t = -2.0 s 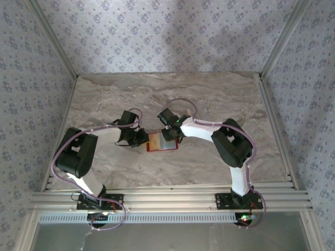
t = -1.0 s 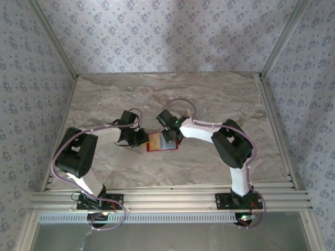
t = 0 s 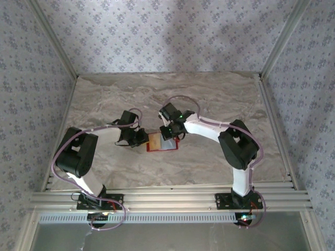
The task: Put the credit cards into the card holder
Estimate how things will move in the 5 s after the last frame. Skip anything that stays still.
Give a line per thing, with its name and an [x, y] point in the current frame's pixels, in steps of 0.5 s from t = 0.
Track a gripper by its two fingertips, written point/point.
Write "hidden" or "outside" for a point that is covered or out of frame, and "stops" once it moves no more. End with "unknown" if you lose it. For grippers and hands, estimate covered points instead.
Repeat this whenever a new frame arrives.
robot's right gripper: [166, 135]/[166, 135] [161, 131]/[162, 131] [152, 133]/[154, 133] [153, 135]/[156, 135] [153, 143]/[154, 143] [154, 139]/[159, 139] [183, 113]/[192, 113] [186, 117]/[195, 116] [183, 117]/[191, 117] stops

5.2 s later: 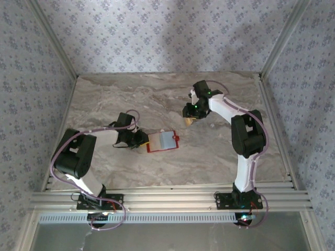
gold credit card: [188, 118] [187, 118] [187, 119] [184, 121] [183, 121] [183, 121] [185, 120] [181, 123] [166, 139] stops
robot's right gripper: [184, 116]/[190, 117] [184, 116]/[190, 117] [184, 117]/[190, 117] [181, 117]/[186, 117] [183, 118]/[185, 118] [186, 116]/[187, 116] [189, 111]/[190, 111] [184, 116]/[185, 116] [167, 138]/[167, 138] stops

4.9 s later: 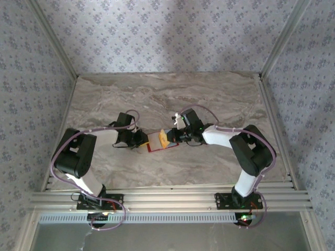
gold credit card: [164, 139] [163, 141] [161, 139] [158, 139] [158, 138] [159, 138] [160, 138] [158, 139] [155, 140] stops
robot's right gripper: [166, 138]/[166, 138] [166, 140]/[166, 140] [163, 138]/[164, 138] [161, 137]/[162, 137] [163, 138]/[163, 138] [164, 137]/[165, 137] [164, 138]/[164, 138] [162, 139]/[162, 139] [160, 141]/[160, 141] [159, 141]/[159, 141] [159, 142]/[163, 142]

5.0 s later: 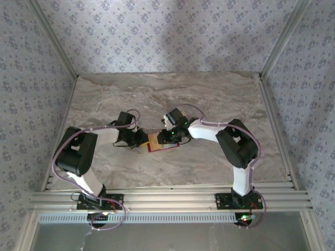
robot's right gripper: [159, 142]/[163, 142] [164, 132]/[168, 131] [167, 135]/[172, 134] [167, 136]/[170, 135] [168, 137]/[168, 137] [161, 136]/[162, 136] [152, 141]/[157, 141] [147, 139]/[154, 140] [153, 140]/[154, 140] [154, 142]/[157, 142] [165, 141]/[168, 141]

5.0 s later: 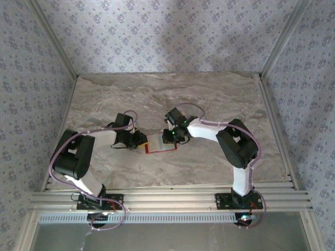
robot's right gripper: [165, 141]/[168, 141] [167, 140]/[173, 139] [179, 113]/[187, 112] [182, 120]/[189, 118] [179, 120]/[186, 119] [179, 120]/[185, 119] [180, 119]/[184, 120] [181, 118]/[184, 118] [182, 118]/[183, 119] [184, 117]/[184, 117] [187, 114]/[187, 114]

